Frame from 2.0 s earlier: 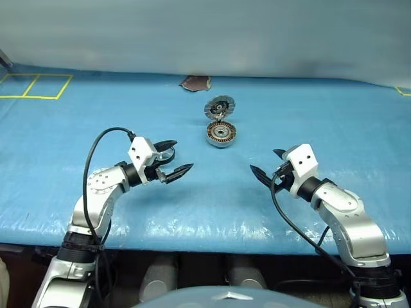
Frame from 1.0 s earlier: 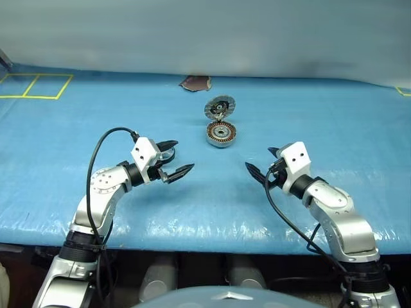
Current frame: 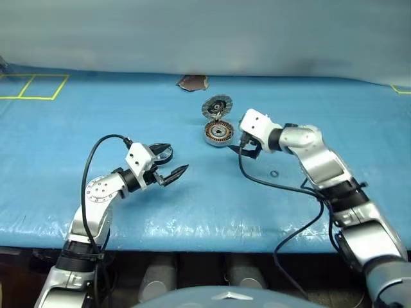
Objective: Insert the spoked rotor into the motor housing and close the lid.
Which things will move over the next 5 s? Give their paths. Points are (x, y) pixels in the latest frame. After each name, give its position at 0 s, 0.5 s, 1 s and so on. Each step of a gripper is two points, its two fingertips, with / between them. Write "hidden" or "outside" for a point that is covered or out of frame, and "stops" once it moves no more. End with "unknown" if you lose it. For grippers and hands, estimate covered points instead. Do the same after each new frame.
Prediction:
motor housing with copper coils: (219, 133) (219, 133) (219, 133) (218, 133) (216, 142) (211, 155) (206, 163) (200, 171) (189, 174) (181, 175) (180, 176)
round metal housing lid: (218, 107) (218, 107) (218, 107) (216, 107) (219, 117) (215, 129) (211, 138) (205, 146) (194, 147) (179, 148) (177, 148)
spoked rotor: (158, 154) (158, 154) (158, 154) (157, 154) (157, 154) (155, 155) (154, 155) (152, 156) (147, 157) stops
small dark ring washer: (274, 173) (274, 173) (274, 173) (273, 173) hidden hidden hidden (267, 173) (261, 171) (262, 172) hidden
left gripper: (171, 145)/(189, 165) (165, 150)/(185, 170) (162, 151)/(183, 171) (162, 151)/(183, 171) (159, 151)/(179, 172) (158, 151)/(178, 171) (158, 151)/(178, 171) (159, 151)/(177, 172) (150, 156)/(168, 177) (146, 155)/(165, 176) (149, 157)/(167, 178)
right gripper: (240, 130)/(227, 146) (222, 132)/(213, 152) (220, 133)/(213, 153) (219, 133)/(215, 146) (218, 144)/(214, 157) (212, 157)/(207, 172) (206, 165)/(201, 181) (200, 173)/(194, 190) (189, 175)/(182, 192) (183, 175)/(168, 199) (193, 142)/(175, 167)

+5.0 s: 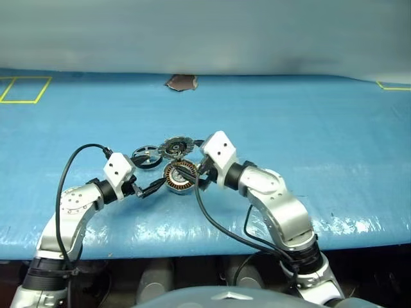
small dark ring washer: hidden hidden hidden hidden hidden (191, 156) (182, 168) (180, 173) stops
left gripper: (149, 157)/(167, 178) (162, 162)/(172, 185) (164, 164)/(175, 188) (162, 167)/(174, 190) (159, 170)/(172, 193) (157, 173)/(170, 196) (156, 171)/(169, 194) stops
right gripper: (193, 142)/(175, 167) (260, 162)/(240, 167) (268, 169)/(252, 171) (247, 165)/(235, 168) (220, 159)/(212, 163) (194, 153)/(190, 158) (181, 165)/(178, 168) (178, 169)/(175, 172) stops

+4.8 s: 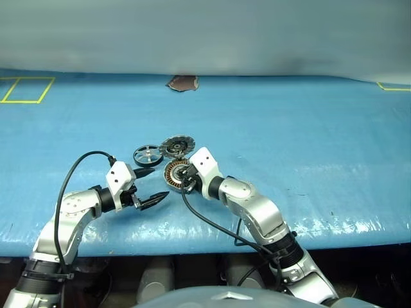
left gripper: (155, 169)/(170, 192) (155, 169)/(170, 191) (155, 169)/(170, 191) (155, 169)/(170, 191) (155, 168)/(170, 190) (155, 168)/(170, 190) (155, 167)/(170, 190) (151, 167)/(166, 188) (142, 156)/(160, 174) (136, 146)/(154, 163) (139, 147)/(155, 163)
right gripper: (180, 169)/(177, 173) (179, 170)/(176, 174) (180, 169)/(176, 173) (180, 167)/(178, 170) (181, 168)/(178, 171) (181, 169)/(179, 173) (182, 170)/(179, 174) (179, 163)/(177, 167) (188, 164)/(187, 167) (197, 165)/(196, 169) (198, 164)/(197, 167)

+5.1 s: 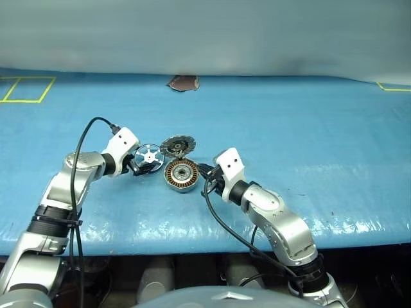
spoked rotor: (149, 158) (150, 159) (149, 157) (152, 158) (150, 159) (149, 164) (148, 169) (154, 172) (171, 169) (178, 168) (180, 168)
left gripper: (141, 148)/(155, 164) (141, 150)/(156, 166) (139, 143)/(156, 158) (148, 150)/(159, 161) (147, 153)/(157, 163) (146, 158)/(154, 167) (145, 163)/(151, 172) (151, 165)/(154, 176) (167, 161)/(169, 173) (175, 159)/(176, 171) (178, 159)/(179, 172)
right gripper: (198, 164)/(196, 167) (200, 163)/(199, 166) (200, 163)/(199, 166) (202, 161)/(201, 164) (204, 160)/(203, 163) (206, 162)/(205, 165) (209, 166)/(208, 168) (209, 171)/(208, 174) (207, 177)/(206, 180) stops

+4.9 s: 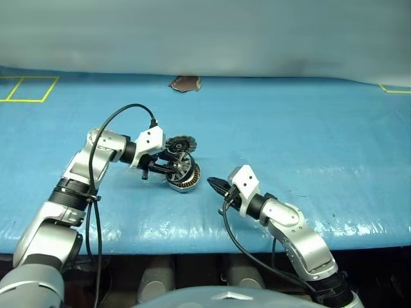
round metal housing lid: (179, 146) (180, 146) (181, 145) (180, 146) (179, 146) (177, 150) (177, 162) (177, 173) stops
left gripper: (178, 159)/(179, 172) (180, 158)/(180, 172) (183, 157)/(183, 175) (180, 155)/(182, 175) (169, 163)/(174, 182) (160, 174)/(167, 192) (153, 175)/(161, 191) (145, 169)/(153, 186) (148, 171)/(157, 187) stops
right gripper: (207, 178)/(207, 180) (205, 176)/(205, 179) (206, 175)/(205, 178) (209, 168)/(209, 171) (207, 143)/(206, 146) (184, 132)/(183, 135) (171, 150)/(171, 152) (172, 171)/(171, 173) (170, 171)/(170, 174) (174, 166)/(168, 175) (178, 160)/(166, 176)

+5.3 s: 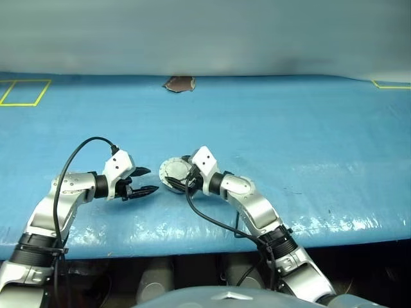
left gripper: (151, 171)/(159, 187) (153, 169)/(162, 186) (155, 172)/(162, 188) (154, 173)/(162, 190) (153, 173)/(161, 189) (153, 175)/(161, 191) (153, 175)/(161, 191) (153, 175)/(161, 191) (157, 174)/(164, 186) (162, 171)/(166, 178) (167, 168)/(169, 171)

